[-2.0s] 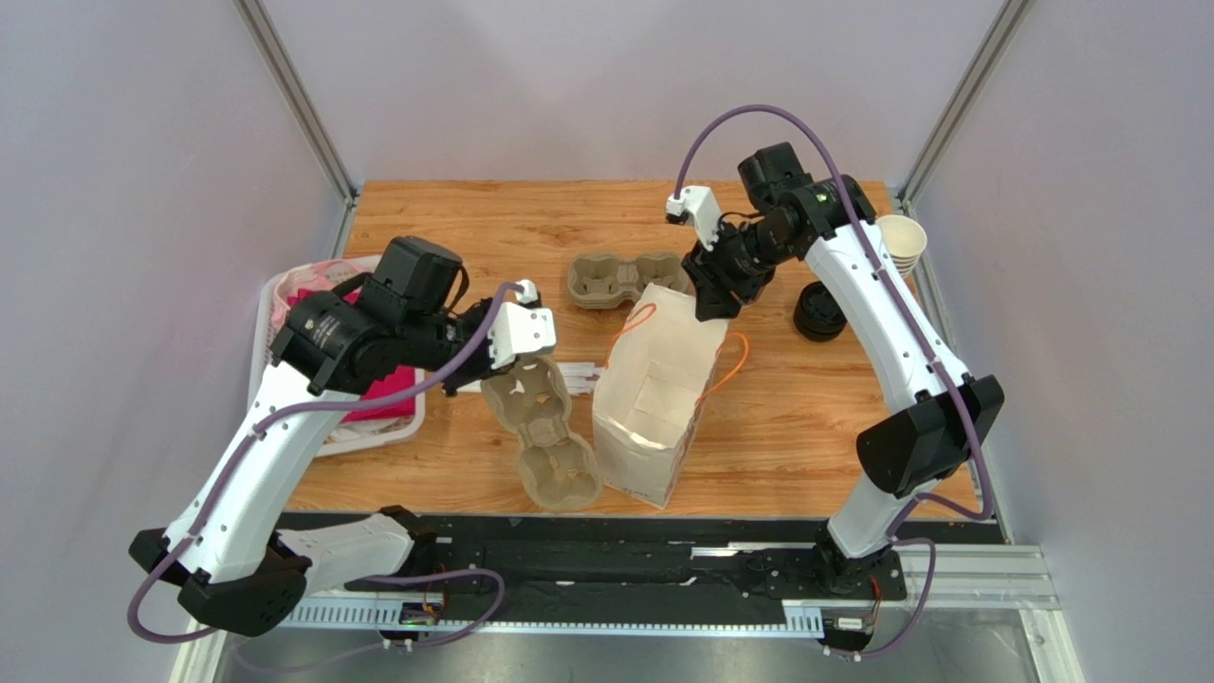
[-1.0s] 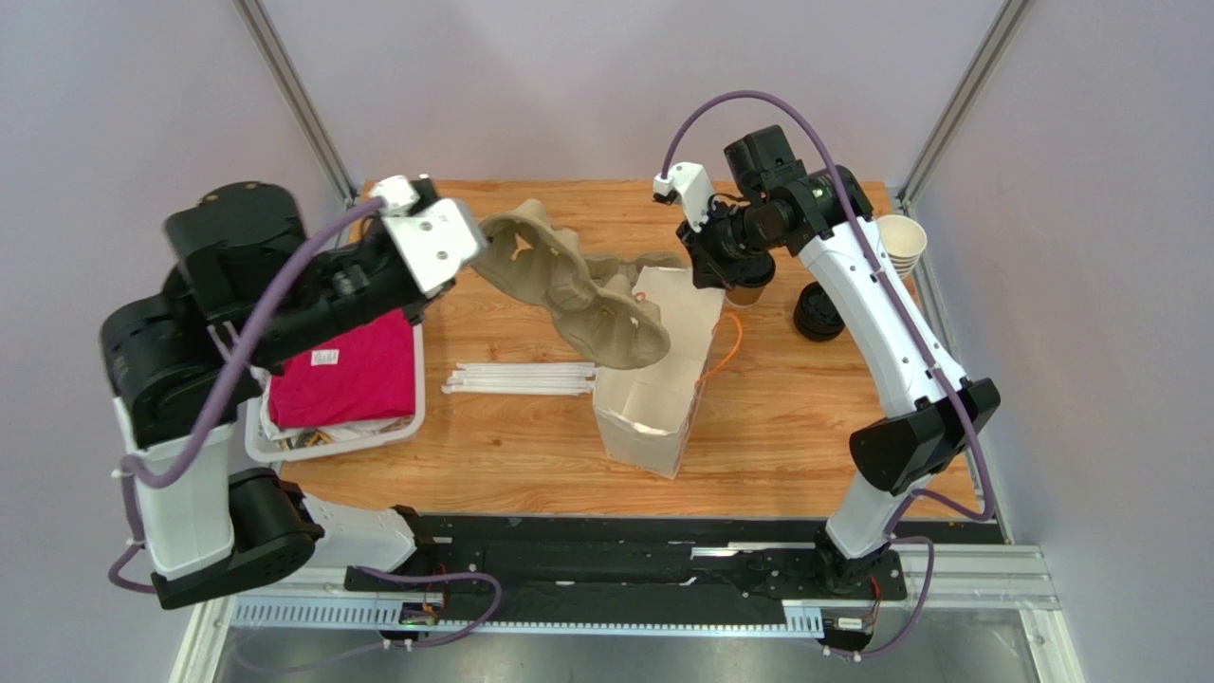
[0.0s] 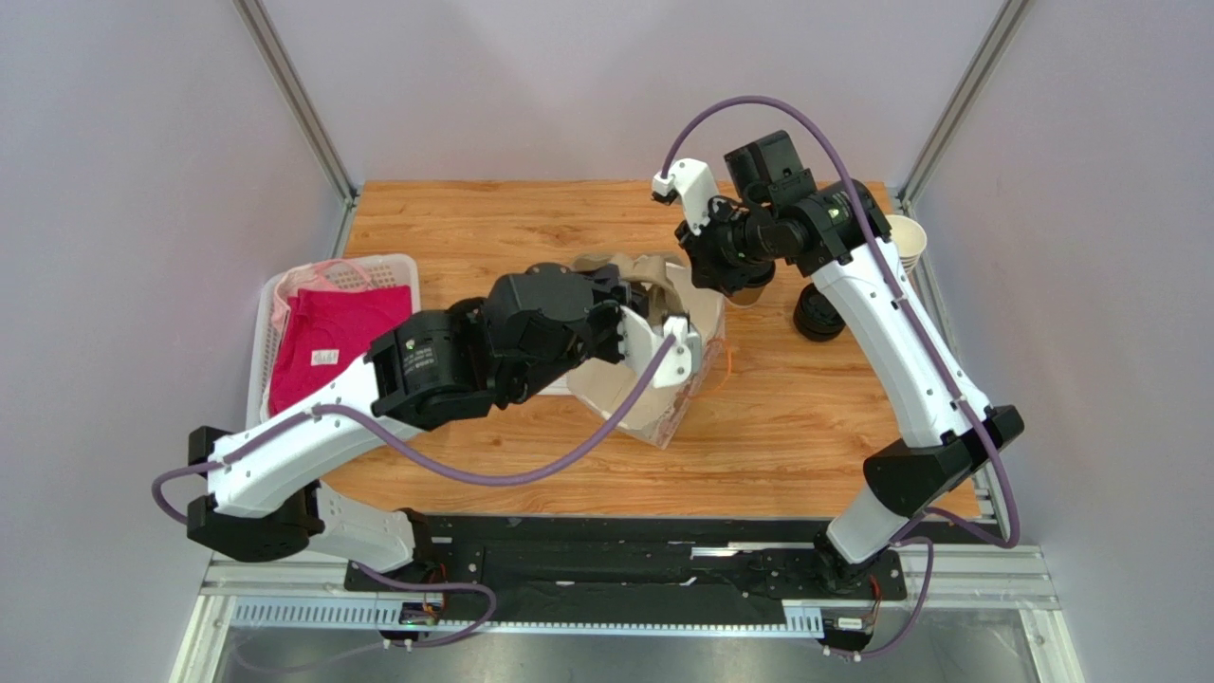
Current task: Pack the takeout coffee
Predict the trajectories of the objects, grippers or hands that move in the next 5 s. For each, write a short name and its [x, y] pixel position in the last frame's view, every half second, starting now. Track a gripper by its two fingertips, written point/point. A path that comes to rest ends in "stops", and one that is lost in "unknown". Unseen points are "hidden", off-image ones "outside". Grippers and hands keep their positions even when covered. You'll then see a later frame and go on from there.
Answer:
brown pulp cup carrier: [647, 317] [656, 345] [664, 338] [649, 358] [649, 375] [643, 397] [639, 419] [638, 424] [641, 428] [632, 443] [631, 449]
paper bag with orange handles: [651, 360] [649, 368] [651, 385] [643, 385] [645, 394] [644, 409] [643, 428] [641, 435] [641, 443] [632, 446] [628, 446]
robot's left gripper: [617, 272]/[617, 272] [650, 323]/[650, 323] [660, 289]/[660, 289] [647, 336]/[647, 336] [636, 343]/[636, 343] [636, 364]/[636, 364] [630, 389]/[630, 389] [630, 389]/[630, 389] [629, 388]/[629, 388] [628, 401]/[628, 401] [629, 402]/[629, 402]
robot's right gripper: [696, 283]/[696, 283] [675, 297]/[675, 297] [678, 300]/[678, 300] [669, 298]/[669, 298] [682, 312]/[682, 312] [670, 340]/[670, 340] [666, 345]/[666, 345] [656, 362]/[656, 362] stops

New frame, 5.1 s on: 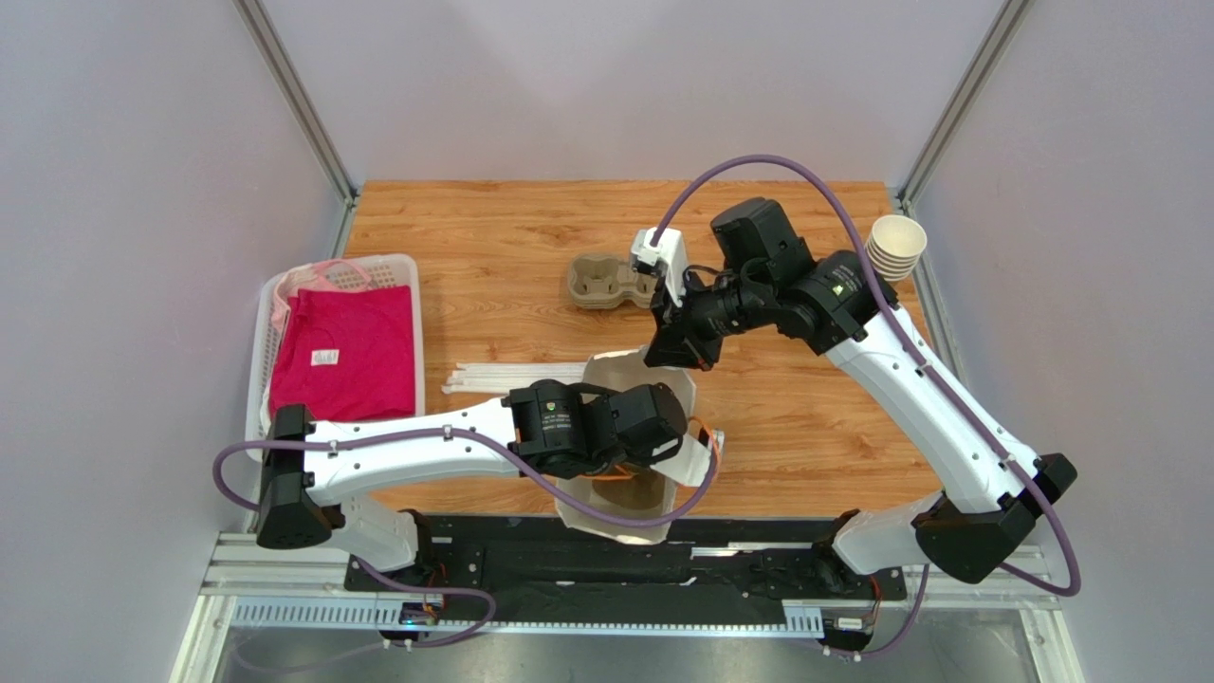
brown pulp cup carrier: [632, 450] [634, 459] [628, 461] [630, 478] hidden [630, 478] [637, 495] [631, 490] [616, 478] [609, 468] [611, 466]
paper bag with orange handles: [628, 446] [633, 449] [622, 449] [627, 457] [657, 478] [615, 467] [628, 467] [632, 466] [620, 457] [609, 452] [608, 450]
robot's left gripper: [629, 405]/[629, 405] [630, 403]/[629, 409] [629, 392]/[626, 409] [631, 375]/[626, 414] [610, 361]/[606, 416] [629, 360]/[618, 410] [628, 346]/[606, 387] [631, 343]/[603, 376] [620, 328]/[589, 356] [611, 312]/[582, 343] [595, 264]/[583, 310]

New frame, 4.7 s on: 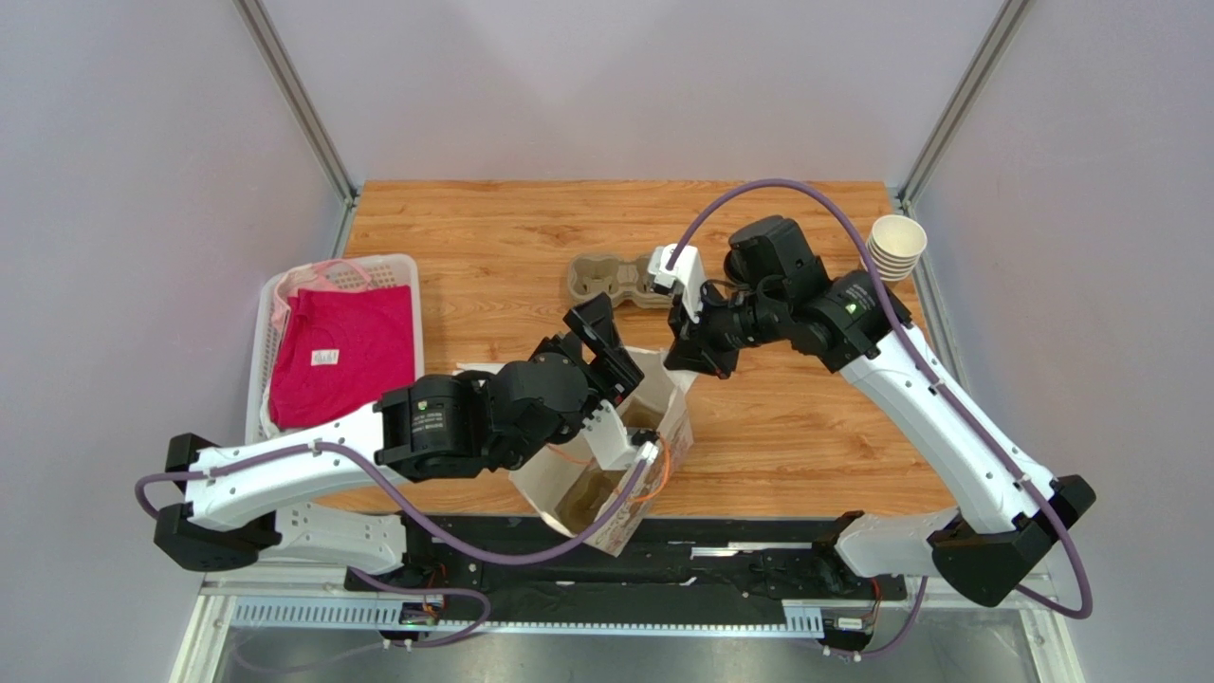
brown pulp cup carrier: [611, 467] [611, 465] [624, 439] stops
paper bag with orange handles: [607, 452] [609, 450] [620, 418] stops
robot's left gripper: [607, 299]/[581, 334] [557, 226]/[569, 287] [572, 309]/[584, 364] [639, 364]/[639, 410] [629, 369]/[630, 403] [637, 345]/[639, 387] [635, 364]/[636, 394] [607, 341]/[613, 382] [652, 355]/[655, 403] [637, 357]/[640, 391] [605, 340]/[607, 353]
robot's right gripper: [667, 364]/[667, 364] [671, 362]/[671, 362] [669, 326]/[669, 326] stops

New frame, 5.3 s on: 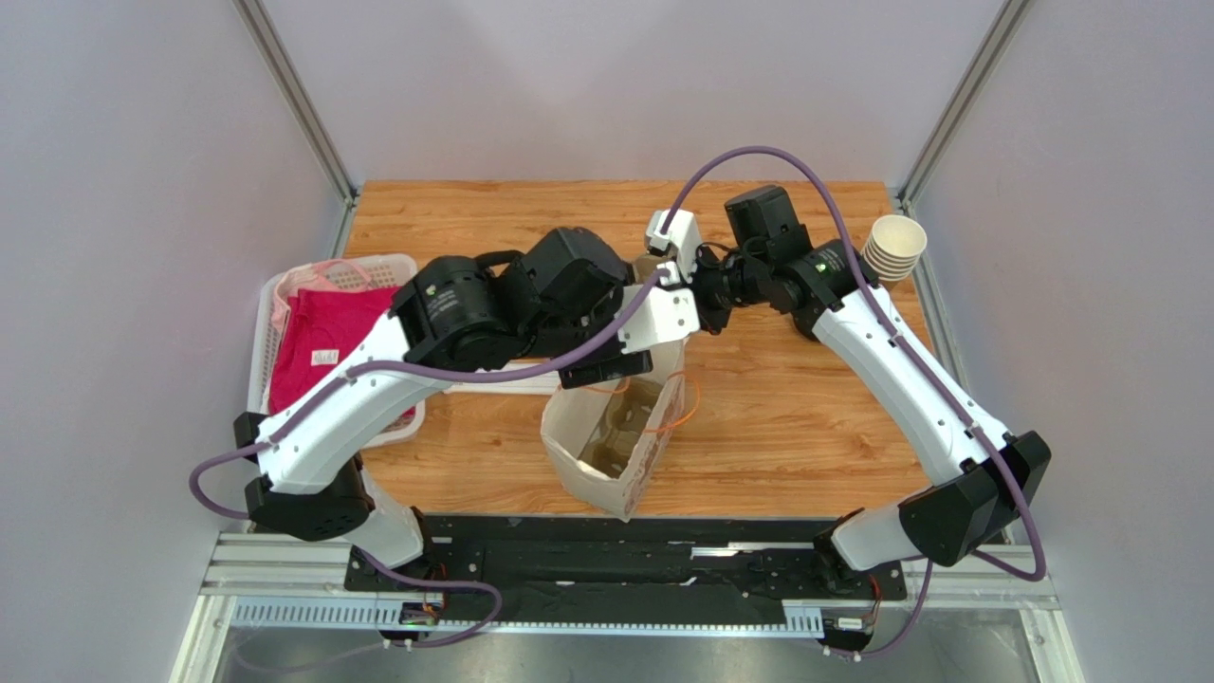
brown pulp cup carrier: [620, 431] [620, 431] [619, 426] [599, 399] [594, 391] [595, 396] stops
paper bag with orange handles: [616, 410] [616, 410] [618, 402] [598, 380] stops
robot's left gripper: [599, 313]/[610, 361] [636, 350]/[637, 404] [617, 365]/[617, 365] [533, 312]/[533, 312] [547, 339]/[547, 339] [542, 297]/[542, 297] [547, 303]/[548, 303] [540, 306]/[559, 302] [533, 285]/[554, 289] [508, 238]/[535, 252] [494, 228]/[527, 246]
robot's right gripper: [667, 318]/[667, 318] [667, 319]/[667, 319] [667, 319]/[667, 319] [667, 322]/[667, 322] [664, 320]/[664, 320] [663, 315]/[663, 315] [662, 316]/[662, 316] [656, 303]/[656, 303] [643, 301]/[654, 264] [683, 243]/[717, 203] [741, 251]/[783, 229]

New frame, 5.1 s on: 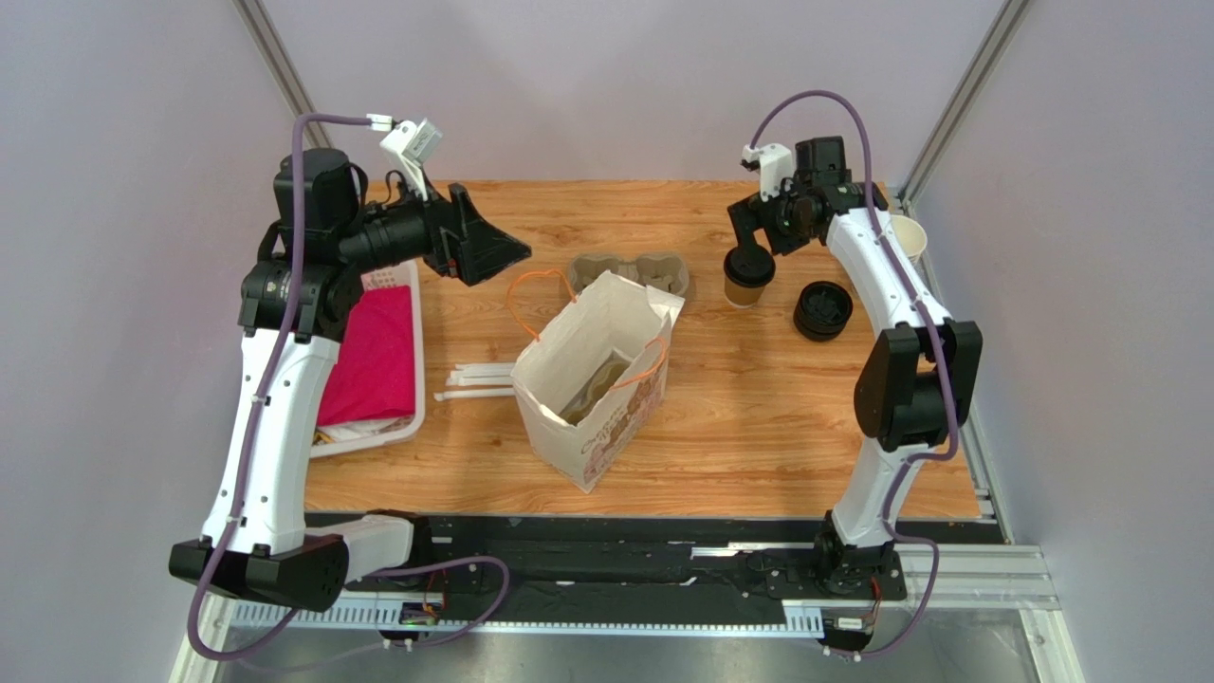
coffee cup with black lid: [747, 277] [747, 277] [748, 276] [749, 274] [752, 270] [759, 243] [746, 237] [730, 321] [735, 301] [705, 260] [659, 309]
robot's left gripper: [493, 228]/[527, 246] [495, 231]/[529, 247] [497, 231]/[531, 247] [497, 241]/[531, 256] [491, 250]/[526, 262] [478, 265]/[516, 284] [466, 271]/[505, 284] [455, 264]/[494, 271] [471, 264]/[502, 277] [528, 301]/[545, 313] [576, 321]/[576, 321]
robot's right gripper: [741, 258]/[783, 237] [737, 272]/[777, 253] [736, 273]/[775, 254] [738, 269]/[770, 253] [740, 270]/[770, 254] [756, 232]/[790, 213] [754, 241]/[789, 203] [742, 357]/[763, 306] [754, 319]/[788, 276] [714, 249]/[748, 211] [666, 313]/[689, 271]

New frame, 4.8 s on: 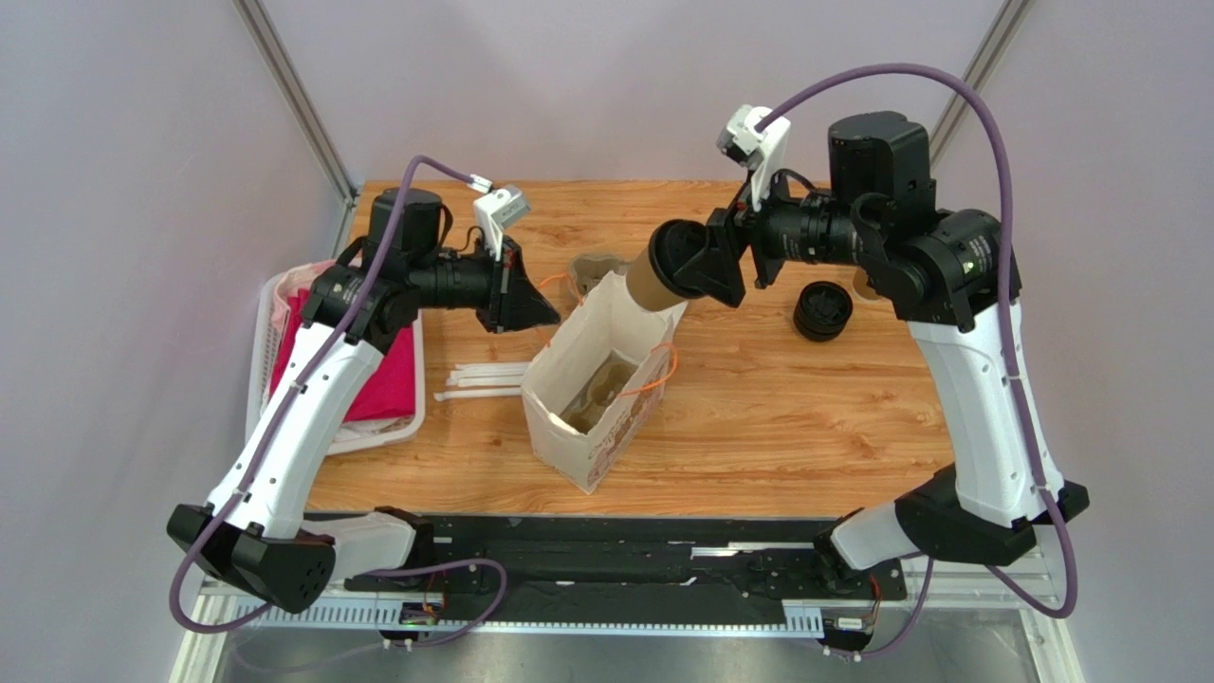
brown pulp cup carrier: [599, 400] [612, 409] [609, 416] [609, 417] [607, 417] [605, 417] [605, 417] [605, 417] [605, 419] [605, 425] [605, 404]
paper bag with orange handles: [599, 379] [610, 391] [606, 401] [609, 403] [598, 398] [590, 396] [592, 395] [590, 395] [597, 397] [603, 400] [617, 399]
coffee cup with black lid: [666, 266] [648, 348] [631, 364] [633, 379] [621, 368] [616, 366] [616, 366] [617, 366] [618, 368] [633, 375] [661, 390]
robot's left gripper: [560, 317]/[560, 317] [596, 339]/[596, 339] [587, 374]/[587, 374] [551, 364]/[575, 383] [526, 335]/[541, 363] [573, 346]/[588, 370] [552, 338]/[570, 356] [544, 340]/[560, 351] [559, 352]/[559, 352] [573, 357]/[573, 357] [597, 358]/[597, 358]
robot's right gripper: [679, 275]/[706, 235] [660, 356]/[680, 316] [637, 385]/[652, 341] [636, 390]/[653, 347] [624, 377]/[642, 334] [617, 374]/[636, 332] [617, 374]/[636, 333] [616, 374]/[636, 333] [616, 374]/[635, 333] [632, 384]/[653, 344] [666, 412]/[686, 369]

